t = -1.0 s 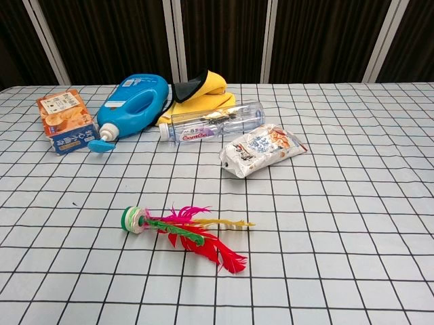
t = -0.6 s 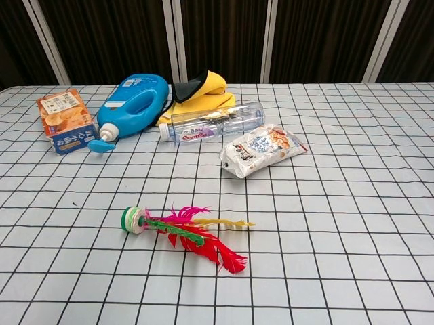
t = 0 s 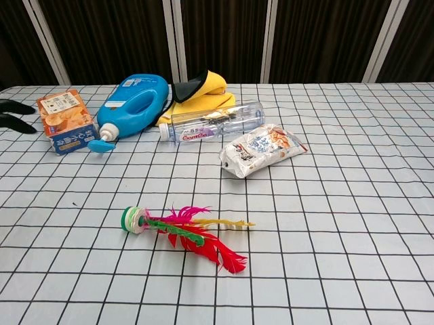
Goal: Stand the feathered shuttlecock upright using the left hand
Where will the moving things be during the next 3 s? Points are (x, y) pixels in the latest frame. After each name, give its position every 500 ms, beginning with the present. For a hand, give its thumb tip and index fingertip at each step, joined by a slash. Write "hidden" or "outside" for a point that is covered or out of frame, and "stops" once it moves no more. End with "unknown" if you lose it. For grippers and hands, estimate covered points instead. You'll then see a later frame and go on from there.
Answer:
colorful feathered shuttlecock: (184, 232) (184, 232) (184, 232) (184, 232) (184, 230) (174, 201) (149, 177)
silver five-fingered robot hand: (0, 175)/(36, 131) (115, 236)/(150, 201) (185, 245)/(205, 222) (195, 240)/(200, 234) (184, 231)/(188, 228) (157, 183)/(160, 177) (121, 162)/(124, 158)

